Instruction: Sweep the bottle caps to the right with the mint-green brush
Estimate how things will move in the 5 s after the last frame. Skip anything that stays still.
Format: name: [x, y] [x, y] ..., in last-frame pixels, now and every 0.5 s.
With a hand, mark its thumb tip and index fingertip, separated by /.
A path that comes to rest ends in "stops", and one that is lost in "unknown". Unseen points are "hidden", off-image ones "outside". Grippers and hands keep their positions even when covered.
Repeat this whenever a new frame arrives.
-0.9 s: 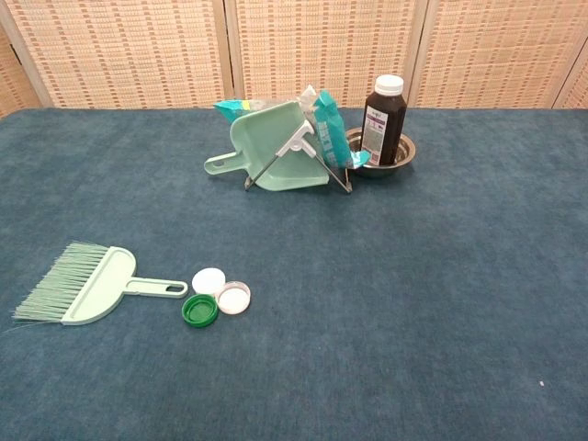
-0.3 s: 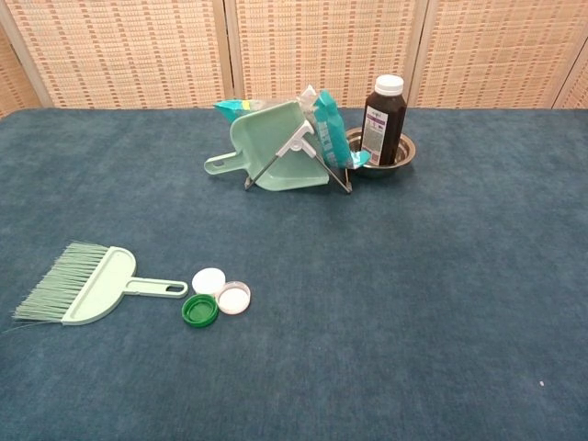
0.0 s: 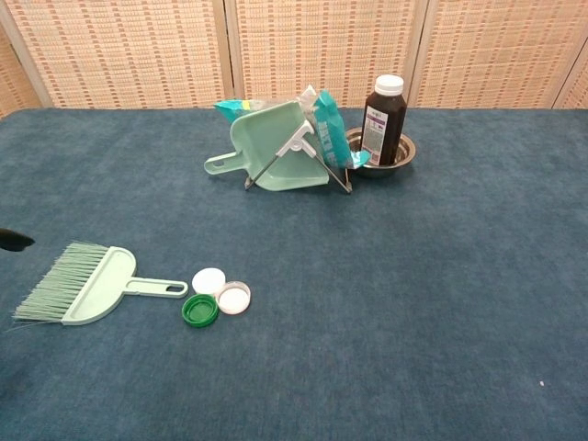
mint-green brush: [94, 284] [94, 284] [94, 284] [94, 284] [98, 281] [118, 266] [147, 258] [210, 290] [310, 320] [184, 253] [100, 258]
white bottle cap: [209, 281] [209, 281] [209, 281] [209, 281] [209, 281] [209, 281] [209, 281] [231, 284] [326, 298] stops
pinkish-white bottle cap: [233, 298] [233, 298] [233, 298] [233, 298] [233, 298] [233, 298] [233, 298] [249, 305] [316, 327] stops
green bottle cap: [199, 311] [199, 311] [199, 311] [199, 311] [199, 311] [199, 311] [199, 311] [215, 318] [302, 359] stops
five-fingered robot hand: [0, 308]/[35, 242] [99, 294]/[136, 249] [140, 297]/[171, 255] [145, 295]/[168, 267] [151, 290]/[168, 270] [161, 259]/[169, 240] [169, 224]/[170, 208] [237, 258]/[239, 242] [347, 291]/[348, 270] [223, 246]/[231, 224] [140, 261]/[164, 235]

